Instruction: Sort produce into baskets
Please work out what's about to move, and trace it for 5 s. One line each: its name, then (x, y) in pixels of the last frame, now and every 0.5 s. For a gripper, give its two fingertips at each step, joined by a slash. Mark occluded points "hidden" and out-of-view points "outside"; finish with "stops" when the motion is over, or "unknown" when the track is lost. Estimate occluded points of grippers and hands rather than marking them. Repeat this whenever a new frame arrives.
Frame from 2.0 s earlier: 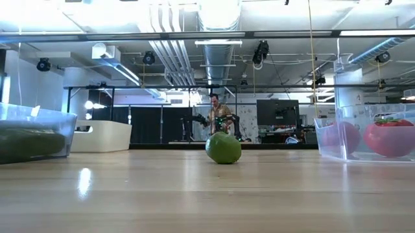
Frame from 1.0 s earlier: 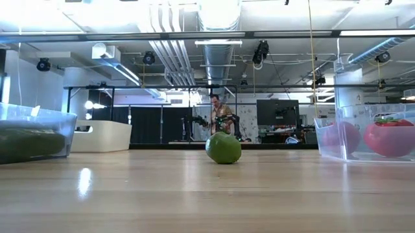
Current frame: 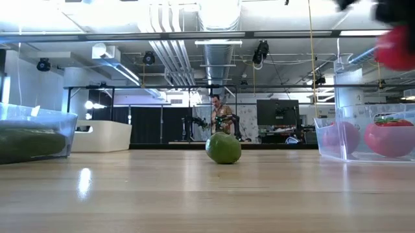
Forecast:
red tomato: (398, 48) (346, 112) (347, 115) (348, 118) (350, 120) (350, 120) (349, 122) (350, 129) (354, 137) stops
red tomato: hidden hidden hidden hidden hidden hidden hidden hidden (108, 9) (171, 40) (184, 125)
robot's left gripper: outside outside outside outside outside outside outside (54, 18)/outside (140, 31)/outside (192, 76)/(183, 30) (191, 174)/(187, 171)
robot's right gripper: outside/(407, 58) (339, 119)/(346, 118) (336, 119)/(345, 117) (327, 38)/(332, 56) (354, 5)/(349, 33) (348, 5)/(344, 34) (349, 50)/(349, 55) (348, 108)/(360, 92) (307, 65)/(314, 72) outside/(279, 40) (226, 68)/(223, 86)

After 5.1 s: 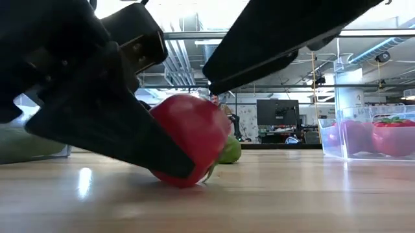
red tomato: (187, 140) (237, 144) (256, 107) (274, 71) (313, 77) (356, 95) (365, 137) stops
robot's left gripper: (194, 177)/(192, 179) (187, 173)/(178, 183) (162, 132)/(147, 128) (143, 48)/(142, 25) outside outside outside (139, 8)/outside (226, 68)/(217, 58) (236, 106)/(225, 106) (234, 145)/(222, 153)
robot's right gripper: (212, 72)/(214, 87) (194, 87)/(199, 100) (219, 147)/(215, 136) (249, 103)/(242, 108) (335, 41)/(343, 45) (350, 96)/(362, 96) (344, 91)/(356, 93) (275, 34)/(284, 53) (289, 40)/(287, 62) (315, 43)/(305, 57) (303, 48)/(297, 58)

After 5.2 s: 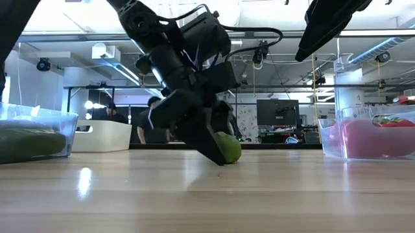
green lime: (224, 148) (180, 114) (136, 79) (103, 106) hidden hidden hidden hidden hidden hidden hidden
robot's left gripper: (237, 156)/(225, 164) (211, 134)/(207, 137) (140, 85)/(142, 87) (99, 115)/(105, 118) (97, 133)/(103, 136) (96, 128)/(105, 132) (130, 81)/(136, 72) (188, 12)/outside (217, 40)/(218, 23) (223, 43)/(226, 26) (223, 42)/(226, 26)
robot's right gripper: (302, 47)/(297, 59) (301, 47)/(298, 59) (315, 52)/(308, 63) (312, 55)/(304, 66) (319, 53)/(309, 70) (321, 46)/(309, 66) outside outside outside outside outside

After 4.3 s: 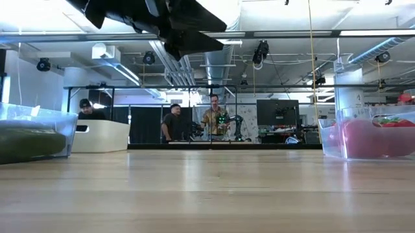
light green cucumber: hidden hidden hidden hidden hidden hidden hidden (184, 154) (181, 155) (170, 151) (64, 83)
robot's left gripper: (223, 45)/(225, 28) (223, 42)/(226, 26) (223, 42)/(226, 26) (223, 42)/(226, 26) (215, 24)/(214, 5) (166, 37)/(154, 8) (141, 41)/(123, 5) (182, 91)/(172, 75) (193, 134)/(172, 132) (198, 173)/(182, 181) (86, 107)/(72, 103)
robot's right gripper: outside outside outside outside outside (331, 107)/(328, 107) (242, 174)/(235, 170) (280, 134)/(260, 140) (323, 66)/(297, 87) (328, 70)/(295, 87) (260, 66)/(248, 69)

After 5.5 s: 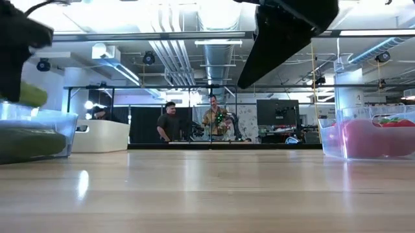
light green cucumber: (9, 93) (9, 111) (4, 112) stops
green lime: hidden hidden hidden hidden hidden hidden hidden (59, 67) (86, 104) hidden hidden
robot's left gripper: outside/(11, 101) (4, 110)/(23, 111) outside outside outside outside outside (98, 75)/(87, 77) (97, 111)/(102, 115) (97, 134)/(106, 138) (94, 117)/(106, 122)
robot's right gripper: (240, 85)/(242, 83) (277, 86)/(265, 83) (320, 19)/(299, 28) (299, 33)/(287, 33) (288, 22)/(279, 28) (290, 21)/(280, 28) (294, 26)/(282, 30) (321, 35)/(300, 39) outside/(368, 60) outside/(384, 65) outside/(392, 61)

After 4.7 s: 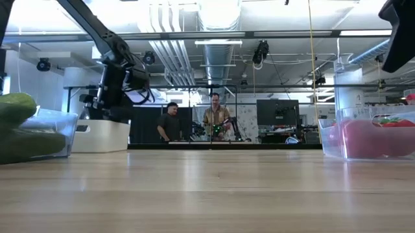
pale green oval fruit: hidden hidden hidden hidden hidden hidden (252, 93) (232, 135) (223, 144) (218, 148) (215, 141)
robot's left gripper: (96, 132)/(106, 137) (106, 96)/(117, 98) (152, 49)/(157, 40) (185, 51)/(191, 41) (197, 54)/(204, 48) (196, 57)/(202, 51) (178, 67)/(179, 61) (142, 83)/(136, 70) (160, 76)/(165, 64) (198, 98)/(211, 92) (213, 129)/(231, 126)
robot's right gripper: outside/(393, 68) outside/(384, 51) outside outside outside outside (253, 98)/(247, 93) (223, 141)/(221, 138) (223, 139)/(220, 137) (280, 92)/(268, 98) (291, 67)/(279, 66)

